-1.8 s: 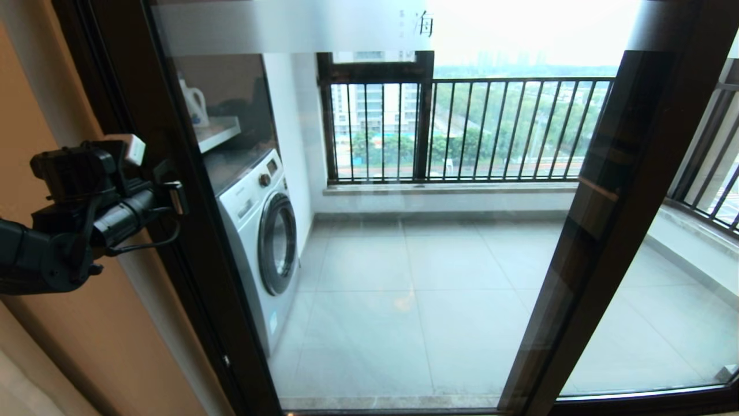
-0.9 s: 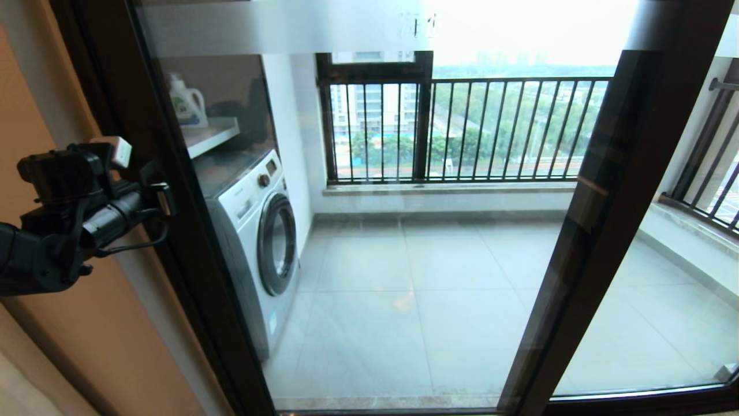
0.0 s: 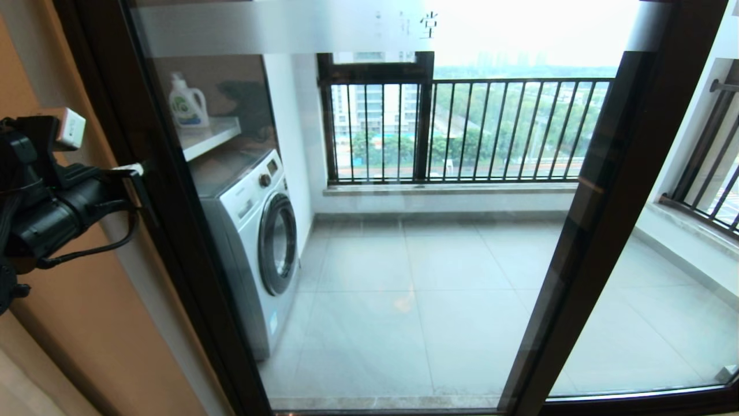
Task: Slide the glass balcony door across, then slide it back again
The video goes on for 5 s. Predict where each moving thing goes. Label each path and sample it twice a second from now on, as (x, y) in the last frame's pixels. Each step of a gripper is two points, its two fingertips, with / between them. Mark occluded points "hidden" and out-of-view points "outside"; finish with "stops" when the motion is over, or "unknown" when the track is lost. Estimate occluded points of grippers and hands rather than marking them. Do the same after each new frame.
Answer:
robot's left gripper: (139, 158)/(141, 158) (79, 190)/(81, 190) outside/(1, 249) (38, 214)/(40, 214) (136, 187)/(138, 187) (131, 200)/(132, 200) (139, 201)/(141, 201) (155, 201)/(157, 201) (167, 196)/(168, 196) (173, 193)/(174, 193) (164, 191)/(166, 191)

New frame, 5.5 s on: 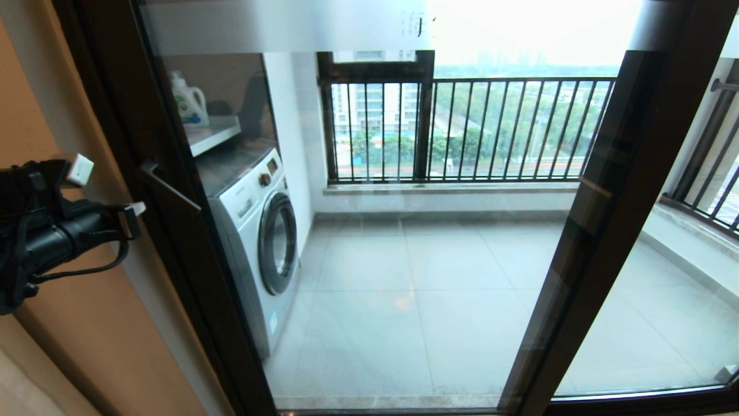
robot's left gripper: (149, 196)/(151, 196) (172, 201)/(174, 201) (177, 195)/(179, 195) (191, 196)/(192, 196) (187, 181)/(188, 182) (184, 177)/(186, 178) (179, 174)/(181, 174) (138, 189)/(140, 189) (122, 147)/(124, 147) (158, 113)/(160, 113) (182, 134)/(184, 134)

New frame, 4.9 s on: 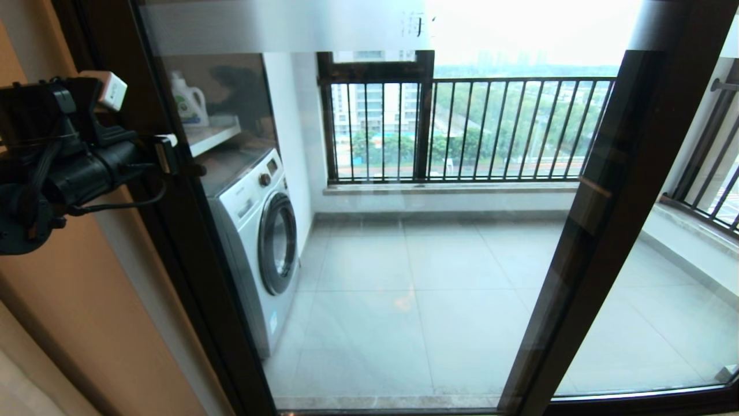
robot's left gripper: (178, 128)/(180, 128) (192, 152)/(193, 152) (194, 176)/(196, 177) (179, 188)/(181, 188) (167, 182)/(169, 182) (155, 170)/(157, 170) (146, 170)/(148, 170) (137, 167)/(140, 167) (111, 164)/(113, 164) (106, 163)/(108, 163) (124, 168)/(126, 168)

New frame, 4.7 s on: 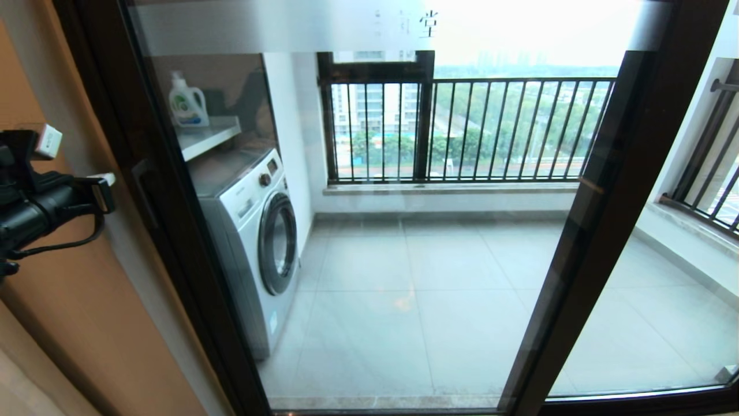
dark-framed sliding glass door: (400, 191) (400, 191) (400, 191) (400, 191) (402, 191) (403, 191) (404, 191) (406, 191) (423, 192) (448, 194) (471, 196)
robot's left gripper: (117, 166)/(119, 167) (128, 170)/(130, 170) (136, 168)/(138, 168) (144, 166)/(146, 166) (159, 168)/(161, 169) (164, 167)/(166, 168) (166, 167)/(168, 167) (168, 168)/(170, 168) (185, 168)/(186, 168) (194, 169)/(196, 169) (216, 167)/(218, 167)

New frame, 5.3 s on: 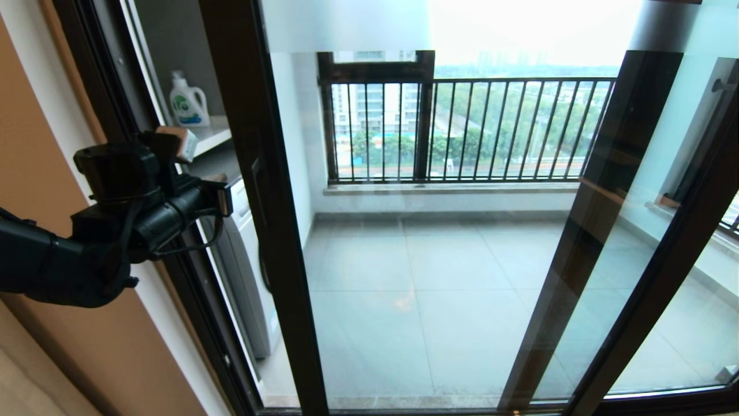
dark-framed sliding glass door: (484, 196) (488, 197) (495, 198) (510, 199) (527, 201) (536, 202) (539, 203) (544, 203) (551, 204) stops
robot's left gripper: (232, 168)/(233, 169) (260, 172)/(262, 173) (279, 169)/(281, 170) (300, 170)/(302, 170) (328, 173)/(330, 174) (346, 175)/(348, 175) (356, 172)/(358, 172) (371, 172)/(373, 173) (388, 175)/(390, 175) (368, 182)/(370, 182) (260, 196)/(262, 196)

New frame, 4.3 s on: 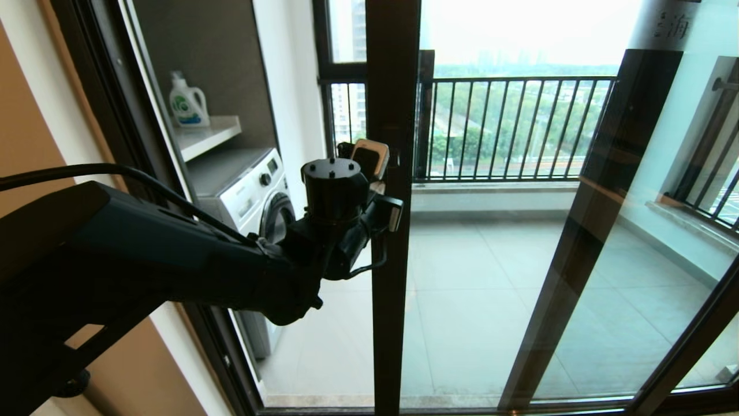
robot's left gripper: (386, 177)/(387, 177) (304, 185)/(306, 186) (99, 245)/(102, 246) outside outside stops
robot's right gripper: outside outside outside outside outside outside outside outside outside (693, 179)/(695, 178) (459, 204)/(461, 202)

